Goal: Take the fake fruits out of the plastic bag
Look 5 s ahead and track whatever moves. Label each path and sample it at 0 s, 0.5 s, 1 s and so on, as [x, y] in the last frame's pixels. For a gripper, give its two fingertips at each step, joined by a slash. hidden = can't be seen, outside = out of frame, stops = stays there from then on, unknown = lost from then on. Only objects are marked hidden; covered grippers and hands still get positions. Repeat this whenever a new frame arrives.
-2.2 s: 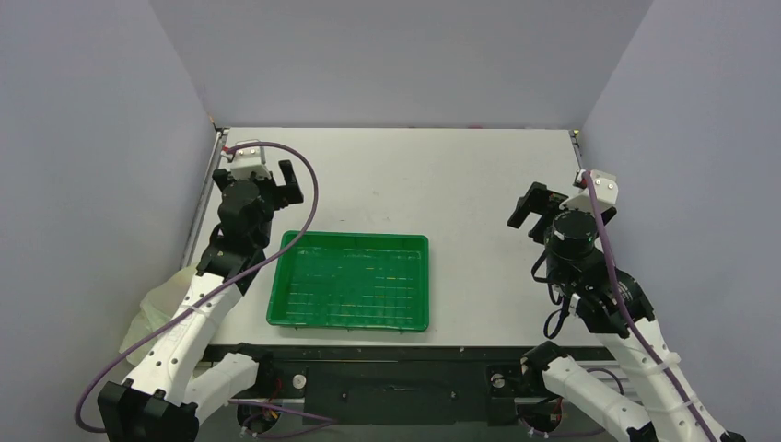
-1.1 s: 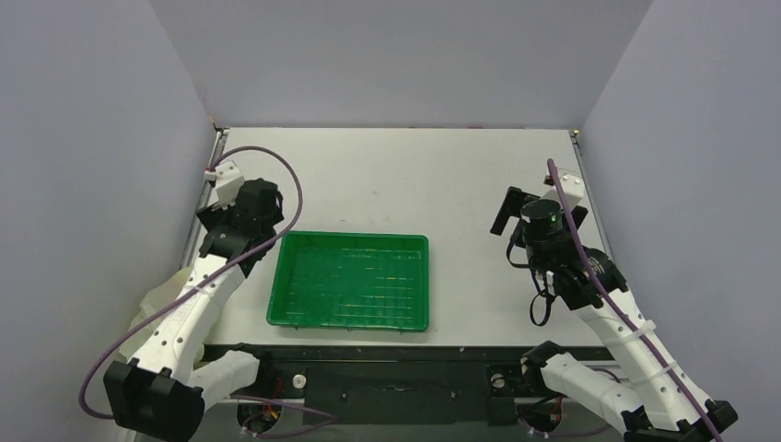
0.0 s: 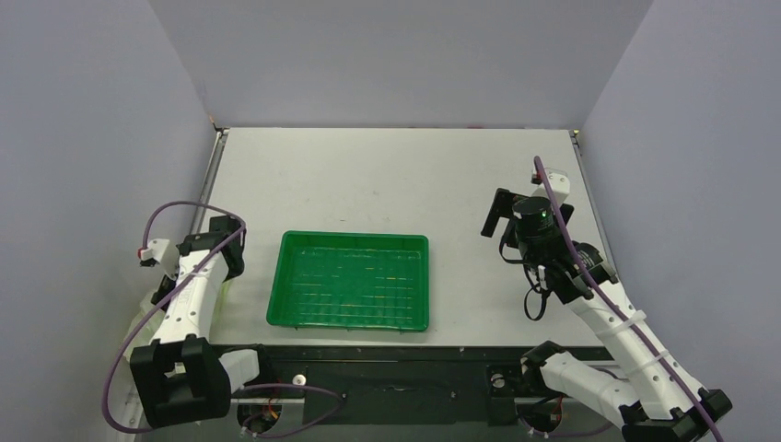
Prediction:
pale green plastic bag: [173, 320] [170, 321] [225, 267] [264, 206] [285, 194] [293, 192] [293, 189] [297, 186] [300, 179] [308, 172] [309, 173]
robot's left gripper: [174, 321]/[186, 290] [194, 299]/[194, 299] [218, 239]/[218, 239] [265, 173]/[265, 173] [295, 166]/[298, 163] [265, 158]/[277, 152] [257, 191]/[285, 186] [247, 194]/[283, 193] [247, 201]/[280, 197] [275, 202]/[301, 200] [288, 192]/[305, 190]
robot's right gripper: [491, 217]/[529, 228] [490, 217]/[529, 227] [489, 218]/[527, 227] [470, 216]/[507, 224] [378, 190]/[409, 192] [331, 183]/[358, 190] [275, 203]/[301, 210] [276, 183]/[297, 193] [293, 178]/[293, 178] [313, 155]/[313, 155] [303, 161]/[303, 161]

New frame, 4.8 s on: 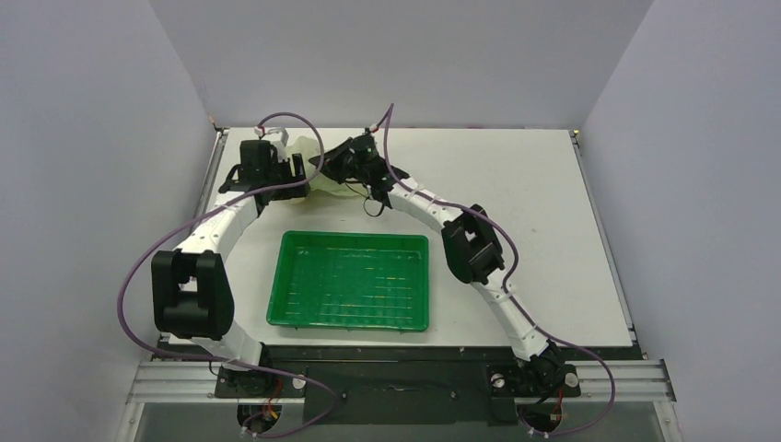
pale green plastic bag: [310, 171] [307, 177] [311, 179] [327, 177] [333, 179] [331, 182] [328, 183] [325, 184] [322, 181] [317, 181] [314, 183]
yellow fake fruit: hidden hidden hidden [370, 183] [368, 185] [366, 187] [362, 188] [358, 189] [354, 184] stops
robot's left gripper: [288, 190]/[308, 188] [288, 197]/[305, 196] [286, 196]/[286, 196] [285, 189]/[285, 189] [285, 192]/[285, 192] [288, 191]/[288, 191] [289, 191]/[289, 191] [290, 191]/[290, 191] [278, 191]/[278, 191] [264, 192]/[264, 192] [253, 182]/[272, 178]
robot's right gripper: [307, 160]/[307, 160] [303, 159]/[303, 159] [309, 165]/[309, 165] [351, 144]/[351, 144] [366, 147]/[371, 153] [330, 149]/[345, 162] [316, 167]/[327, 180] [318, 157]/[324, 165] [333, 142]/[333, 142] [361, 128]/[361, 128] [352, 134]/[352, 134]

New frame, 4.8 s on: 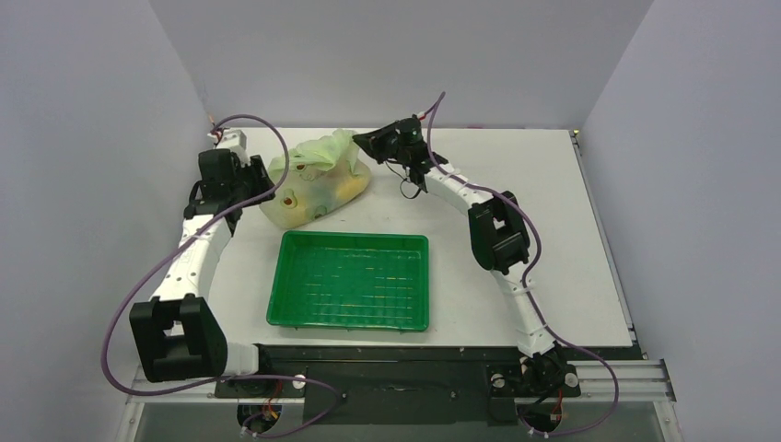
robot's left gripper: [258, 190]/[273, 187] [262, 176]/[283, 174] [280, 184]/[302, 185] [275, 187]/[300, 188] [283, 189]/[284, 189] [256, 185]/[256, 185] [261, 187]/[262, 187] [269, 164]/[289, 163] [264, 167]/[283, 158] [278, 170]/[282, 166] [260, 180]/[260, 180]
robot's right gripper: [353, 136]/[353, 136] [348, 128]/[348, 128] [346, 159]/[346, 159] [331, 160]/[331, 160] [330, 160]/[330, 160] [344, 150]/[344, 150] [352, 140]/[352, 140] [338, 158]/[338, 158] [338, 156]/[338, 156] [338, 153]/[338, 153] [347, 147]/[347, 147]

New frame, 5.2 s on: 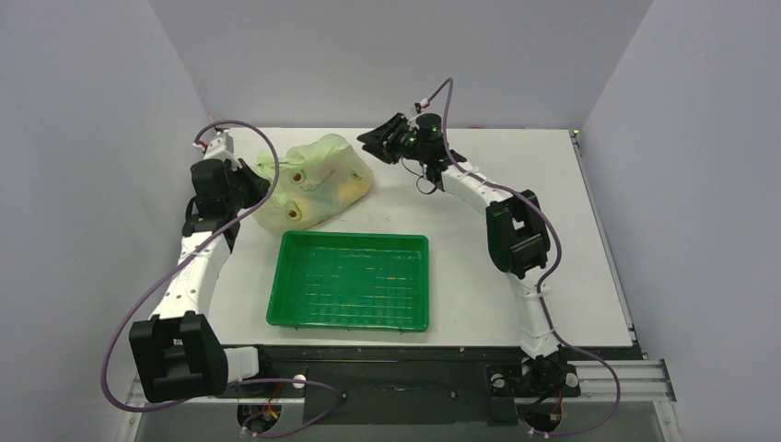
pale green plastic bag: [312, 184] [311, 184] [310, 184] [314, 174] [321, 163] [325, 171] [327, 175] [326, 177] [325, 179] [324, 185] [325, 190]
robot's left gripper: [269, 182]/[269, 182] [276, 180]/[276, 180] [281, 178]/[281, 178] [266, 181]/[266, 181] [228, 172]/[228, 172] [277, 205]/[277, 205] [287, 207]/[287, 207] [286, 209]/[286, 209] [288, 211]/[288, 211] [269, 206]/[278, 202] [306, 177]/[320, 176]
robot's right gripper: [356, 138]/[359, 145] [314, 168]/[328, 180] [300, 158]/[310, 167] [319, 150]/[319, 150] [328, 85]/[328, 85] [354, 114]/[355, 116] [419, 125]/[429, 134] [337, 164]/[348, 173] [319, 150]/[325, 157] [330, 172]/[330, 172] [337, 181]/[337, 181]

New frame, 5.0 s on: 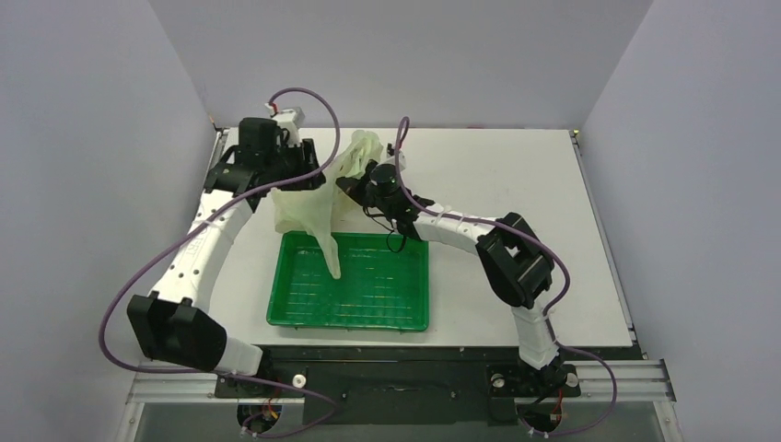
pale green plastic bag: [325, 190] [326, 189] [325, 187] [314, 156] [310, 156] [315, 175] [323, 174] [326, 175] [327, 175] [328, 174] [334, 165]
red fake fruit: hidden hidden [339, 170] hidden [321, 154] [315, 171] [319, 171] hidden hidden hidden hidden
robot's left gripper: [310, 179]/[324, 179] [327, 176]/[341, 176] [333, 160]/[333, 160] [263, 74]/[263, 74] [315, 109]/[315, 109] [286, 132]/[299, 131] [306, 204]/[321, 201] [309, 216]/[326, 211] [317, 235]/[334, 229] [313, 240]/[331, 234] [308, 203]/[308, 203]
robot's right gripper: [337, 180]/[337, 180] [342, 178]/[342, 178] [347, 178]/[347, 178] [373, 166]/[373, 166] [354, 182]/[354, 182] [351, 210]/[358, 215] [364, 200]/[381, 203] [368, 189]/[392, 189] [377, 198]/[399, 197] [377, 199]/[395, 197] [377, 163]/[377, 163]

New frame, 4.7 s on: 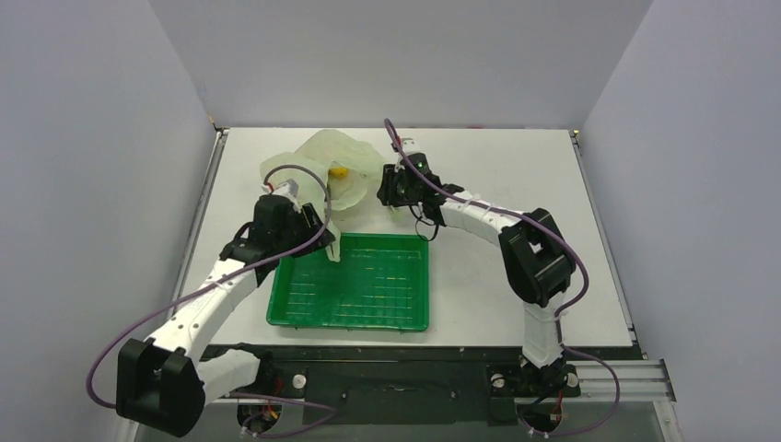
pale green plastic bag: [327, 173] [339, 159] [346, 159] [344, 171] [346, 176] [348, 177] [349, 177] [375, 181] [458, 207] [467, 223] [465, 228]
robot's left gripper: [321, 243]/[333, 238] [284, 164]/[284, 164] [290, 238]/[290, 238] [274, 229]/[284, 229] [292, 203]/[306, 205] [328, 198]/[344, 204] [309, 213]/[328, 212] [339, 255]/[353, 253] [400, 276]/[413, 277] [431, 285]/[448, 293] [386, 267]/[408, 273]
robot's right gripper: [379, 194]/[384, 193] [387, 136]/[387, 136] [416, 206]/[416, 206] [413, 201]/[429, 199] [389, 189]/[407, 188] [399, 198]/[416, 202] [409, 210]/[426, 206] [449, 176]/[449, 176] [527, 229]/[527, 229] [502, 275]/[503, 276] [492, 281]/[511, 293]

